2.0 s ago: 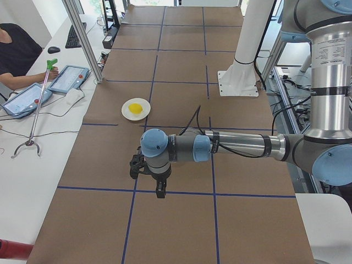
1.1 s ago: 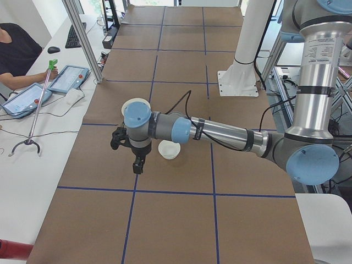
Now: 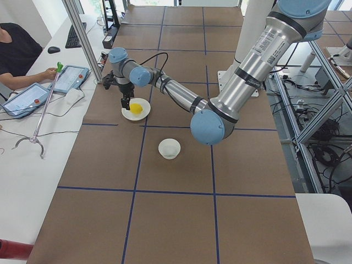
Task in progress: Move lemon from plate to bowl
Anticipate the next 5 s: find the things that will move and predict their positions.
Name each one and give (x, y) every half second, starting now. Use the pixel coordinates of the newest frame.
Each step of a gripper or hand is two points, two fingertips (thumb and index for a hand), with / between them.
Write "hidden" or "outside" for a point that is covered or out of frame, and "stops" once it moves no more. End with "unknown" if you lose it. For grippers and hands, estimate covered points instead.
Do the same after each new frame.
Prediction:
yellow lemon: (136, 108) (136, 108) (136, 108) (136, 108) (136, 108) (136, 108) (137, 107) (146, 116) (163, 134) (168, 141) (171, 146)
robot gripper: (126, 110)/(127, 107) (126, 110)/(127, 106) (126, 110)/(127, 106) (130, 112)/(131, 108) (132, 114)/(133, 109) (133, 114)/(134, 109) (134, 114)/(135, 109) (144, 124)/(145, 118) (162, 142)/(163, 135) (168, 150)/(169, 143) (170, 155)/(171, 148)

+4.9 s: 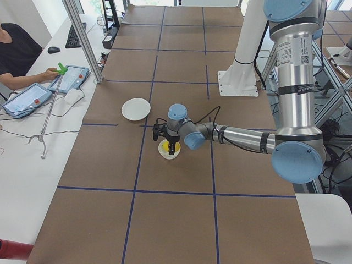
reacher tool with green handle: (49, 112) (45, 112) (41, 112) (37, 112) (37, 112) (37, 112) stops
robot gripper: (172, 155)/(172, 147) (167, 155)/(168, 148) (162, 155)/(163, 149) (155, 156)/(157, 150) (148, 161)/(150, 157) (151, 182)/(153, 178) (152, 189)/(153, 184) (153, 193)/(154, 189) (153, 197)/(155, 193) stops
human hand: (57, 69)/(61, 72) (56, 69)/(59, 72) (55, 69)/(58, 72) (54, 69)/(58, 71) (53, 69)/(57, 71) (46, 66)/(55, 71) (45, 67)/(56, 71) (45, 68)/(56, 72) stops

